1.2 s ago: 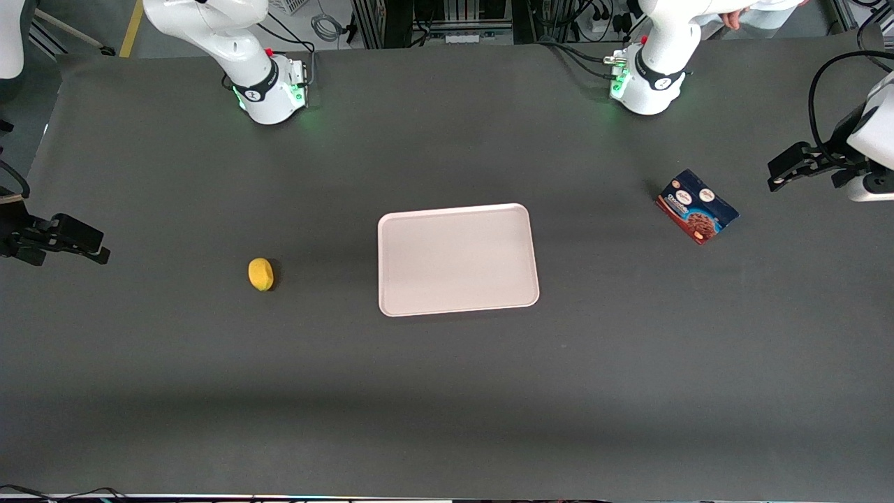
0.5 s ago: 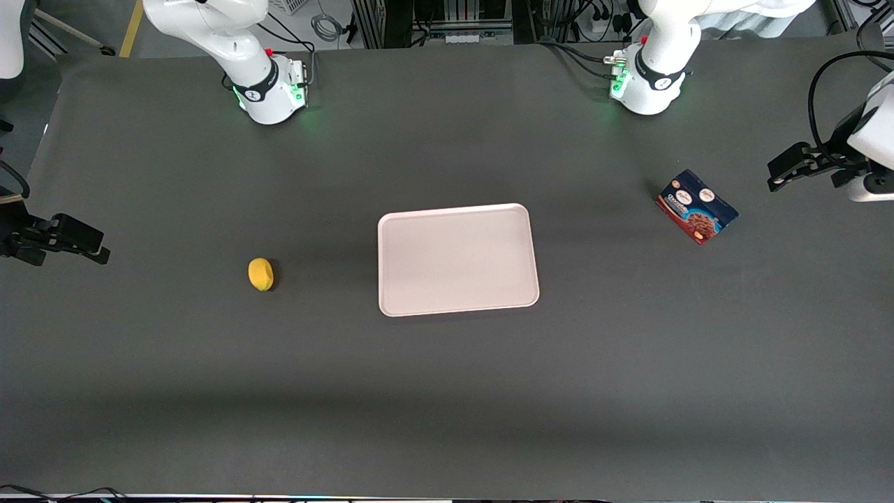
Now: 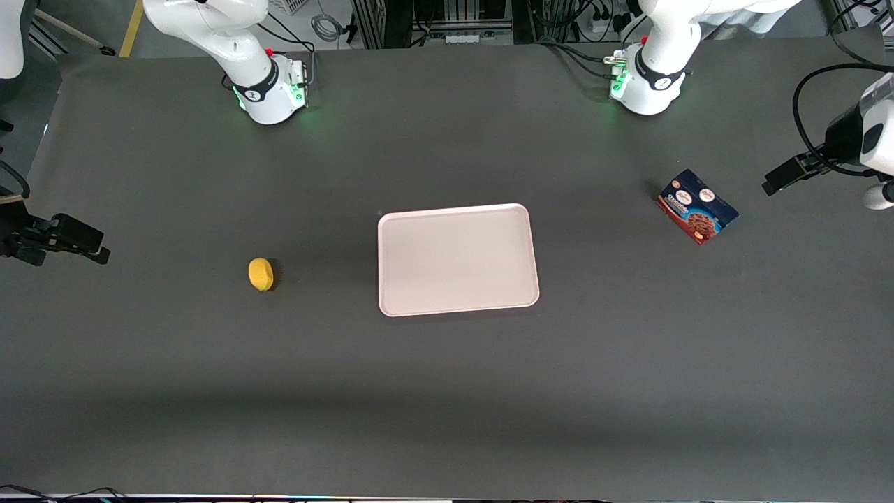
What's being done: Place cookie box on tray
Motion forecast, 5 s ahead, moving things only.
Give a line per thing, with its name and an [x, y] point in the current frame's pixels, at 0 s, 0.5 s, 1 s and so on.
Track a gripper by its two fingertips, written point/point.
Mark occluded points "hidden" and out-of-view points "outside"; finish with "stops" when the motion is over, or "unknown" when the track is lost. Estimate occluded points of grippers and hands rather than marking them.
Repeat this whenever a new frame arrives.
blue and red cookie box: [697, 207] [697, 207] [697, 207] [697, 207] [697, 207] [697, 207] [695, 208] [693, 210] [701, 214] [695, 219] [621, 221]
right gripper: [764, 190]/[767, 177] [756, 193]/[764, 195] [729, 200]/[738, 201] [701, 203]/[712, 200] [691, 212]/[702, 200] [684, 217]/[699, 201] [686, 215]/[698, 202] [689, 211]/[697, 203] [696, 213]/[705, 204] [686, 213]/[698, 204] [605, 205]/[623, 200]

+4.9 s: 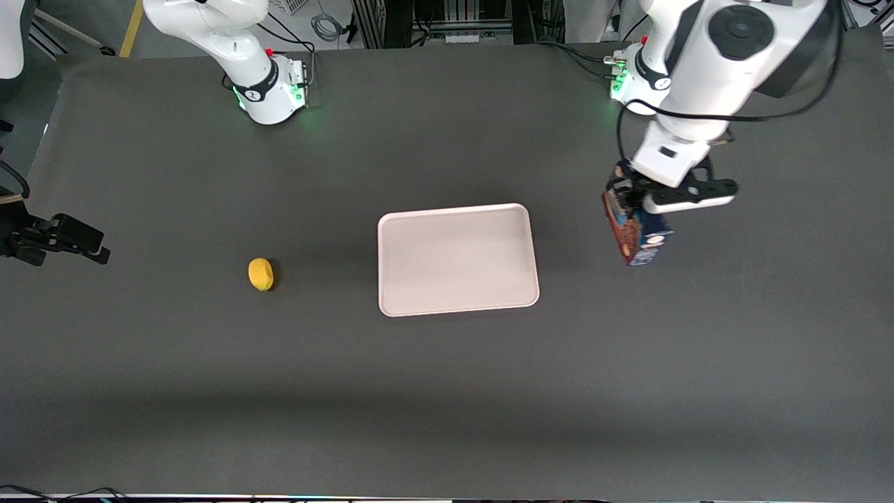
blue and red cookie box: [636, 221] [562, 222] [525, 235] [517, 245] [519, 253] stops
right gripper: [620, 205]/[637, 200] [545, 204]/[566, 201] [511, 231]/[533, 228] [502, 243]/[526, 241] [502, 250]/[530, 247] [493, 252]/[536, 249] [490, 260]/[532, 258] [524, 274]/[555, 265] [641, 260]/[645, 242] [750, 217]/[746, 200] [785, 191]/[783, 172]

